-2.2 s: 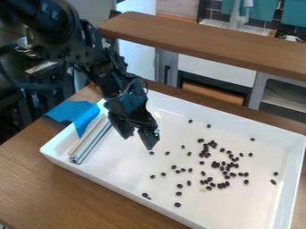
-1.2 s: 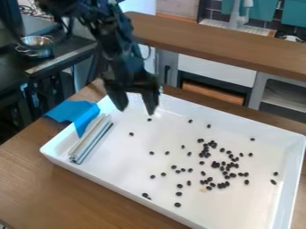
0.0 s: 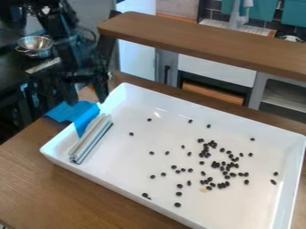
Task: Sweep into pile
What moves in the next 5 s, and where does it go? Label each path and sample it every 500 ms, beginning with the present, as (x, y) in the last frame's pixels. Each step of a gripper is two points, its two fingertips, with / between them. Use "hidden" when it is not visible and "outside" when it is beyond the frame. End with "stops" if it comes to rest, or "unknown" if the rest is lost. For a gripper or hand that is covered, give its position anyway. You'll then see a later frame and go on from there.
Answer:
silver aluminum bar: (91, 139) (91, 139) (91, 139) (91, 139) (91, 139) (91, 139) (91, 139) (91, 139) (92, 140) (94, 141) (104, 145)
black robot gripper: (72, 104)/(102, 102) (74, 109)/(104, 111) (75, 110)/(105, 111) (75, 111)/(105, 111) (75, 112)/(105, 114) (75, 114)/(105, 116) (77, 118)/(106, 121) (80, 126)/(109, 131) (82, 133)/(106, 138) (84, 140)/(102, 144) (94, 147)/(108, 150)

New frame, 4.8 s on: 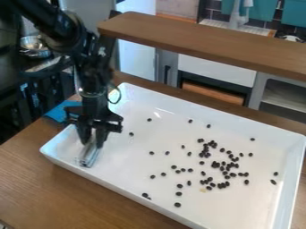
silver aluminum bar: (95, 142) (117, 149) (128, 147) (159, 149) (184, 150) (201, 149) (218, 149) (236, 151) (228, 149) (196, 138) (164, 128)
black beans: (210, 166) (210, 166) (215, 159) (217, 158) (220, 156) (226, 153) (234, 153) (245, 153) (249, 153) stops
white plastic tray: (183, 160) (183, 160) (186, 156) (187, 154) (187, 153) (188, 151) stops
black robot gripper: (85, 144)/(99, 147) (107, 151)/(122, 155) (119, 151)/(134, 153) (150, 154)/(166, 156) (175, 155)/(191, 157) (193, 153)/(209, 154) (211, 153)/(227, 154) (229, 155)/(247, 156) (220, 154)/(238, 154) (187, 143)/(205, 143) (154, 131)/(171, 133)

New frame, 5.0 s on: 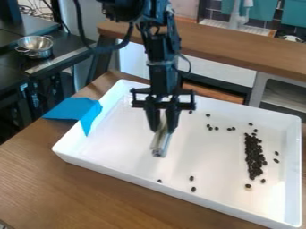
silver aluminum bar: (164, 128) (156, 137) (154, 153) (160, 161) (169, 163) (181, 171) (199, 171) (218, 170) (235, 170) (246, 171) (220, 166)
black beans: (249, 153) (249, 153) (249, 153) (249, 153) (249, 153) (249, 156) (250, 153) (250, 149) (254, 150) (256, 152) (252, 156)
black robot gripper: (154, 131)/(171, 133) (146, 140)/(162, 143) (144, 153)/(159, 158) (150, 161)/(166, 167) (159, 165)/(175, 170) (172, 172)/(188, 175) (190, 173)/(206, 175) (208, 173)/(226, 174) (228, 173)/(246, 173) (240, 175)/(258, 175) (213, 172)/(230, 172)

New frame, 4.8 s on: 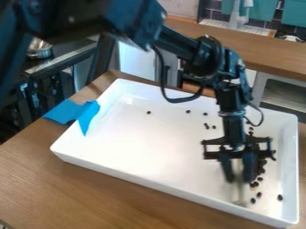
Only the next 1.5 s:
silver aluminum bar: (237, 175) (194, 151) (152, 128) (119, 109)
black robot gripper: (230, 182)/(248, 182) (188, 157)/(204, 158) (145, 132)/(160, 133) (110, 112)/(125, 114)

